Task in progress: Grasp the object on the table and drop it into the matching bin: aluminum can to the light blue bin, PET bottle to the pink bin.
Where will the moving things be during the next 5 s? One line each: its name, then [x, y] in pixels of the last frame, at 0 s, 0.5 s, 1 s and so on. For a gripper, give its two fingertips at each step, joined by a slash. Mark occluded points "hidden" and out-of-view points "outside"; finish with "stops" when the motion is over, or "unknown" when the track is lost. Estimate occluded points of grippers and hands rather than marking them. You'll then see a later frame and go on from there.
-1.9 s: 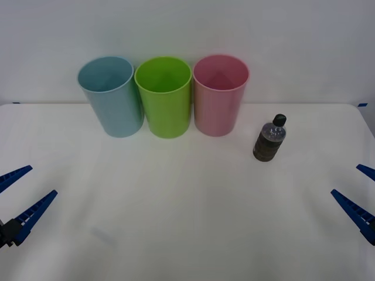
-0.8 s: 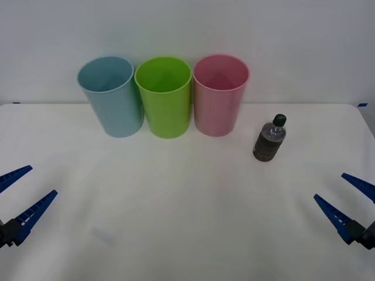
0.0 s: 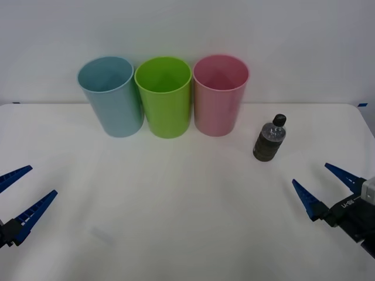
robot's right gripper: [296, 180]/[327, 165] [283, 174]/[314, 162] [271, 166]/[302, 155] [262, 158]/[293, 149] [259, 149]/[290, 142] [253, 143]/[284, 137] [248, 138]/[278, 132] [247, 138]/[277, 132] [255, 136]/[269, 134] [257, 136]/[265, 135] [257, 134]/[264, 132]

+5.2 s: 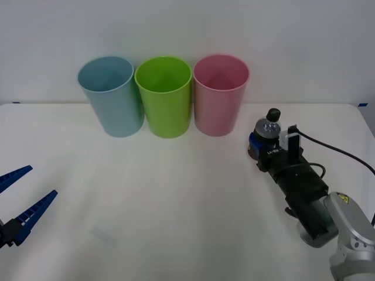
PET bottle with black cap: [264, 136] [261, 123] [259, 110] [258, 95] [259, 72] [257, 52] [250, 38] [236, 33] [231, 33] [232, 33] [221, 79]
robot's right gripper: [255, 131]/[262, 129] [250, 122]/[257, 119] [244, 112]/[251, 109] [242, 93]/[250, 89] [243, 67]/[250, 64] [243, 49]/[250, 47] [235, 37]/[243, 35] [224, 30]/[231, 28] [218, 31]/[226, 29] [220, 30]/[227, 29] [212, 32]/[241, 27]

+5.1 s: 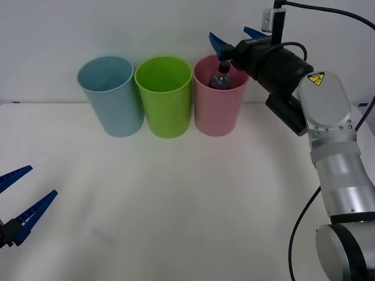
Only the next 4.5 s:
PET bottle with black cap: [220, 87] [212, 102] [220, 103] [215, 107] stops
robot's right gripper: [212, 32]/[243, 27] [221, 41]/[252, 35] [233, 55]/[264, 46] [247, 75]/[278, 64] [262, 108]/[292, 94] [279, 138]/[310, 120] [295, 171]/[322, 150] [311, 193]/[339, 167] [322, 212]/[346, 184] [330, 224]/[354, 195]

